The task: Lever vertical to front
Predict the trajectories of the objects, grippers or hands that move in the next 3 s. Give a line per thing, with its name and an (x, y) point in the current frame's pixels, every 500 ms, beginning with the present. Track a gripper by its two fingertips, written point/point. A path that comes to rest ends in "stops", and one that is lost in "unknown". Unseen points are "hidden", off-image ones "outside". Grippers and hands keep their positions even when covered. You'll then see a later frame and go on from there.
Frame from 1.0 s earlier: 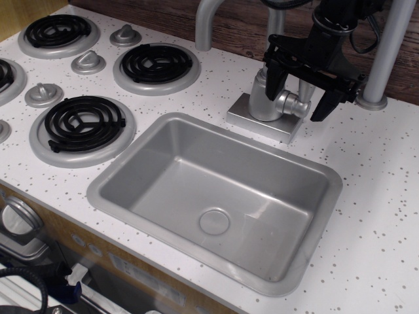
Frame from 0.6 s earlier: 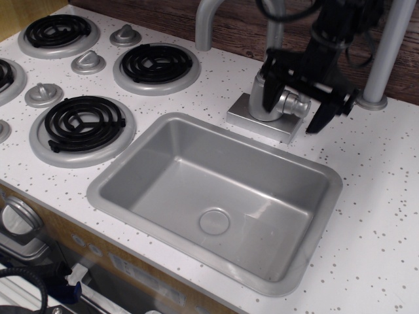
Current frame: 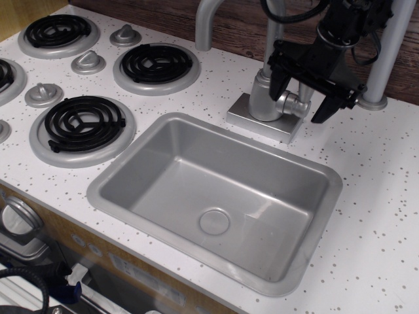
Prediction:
silver faucet lever: (306, 88) (306, 88) (306, 88) (305, 90) (299, 103) (295, 115) (292, 122)
black robot gripper: (274, 100)/(316, 122) (286, 73)/(328, 96) (293, 73)/(331, 96) (294, 78)/(318, 92) (284, 98)/(306, 109) (278, 118)/(300, 128) (274, 130)/(297, 139)

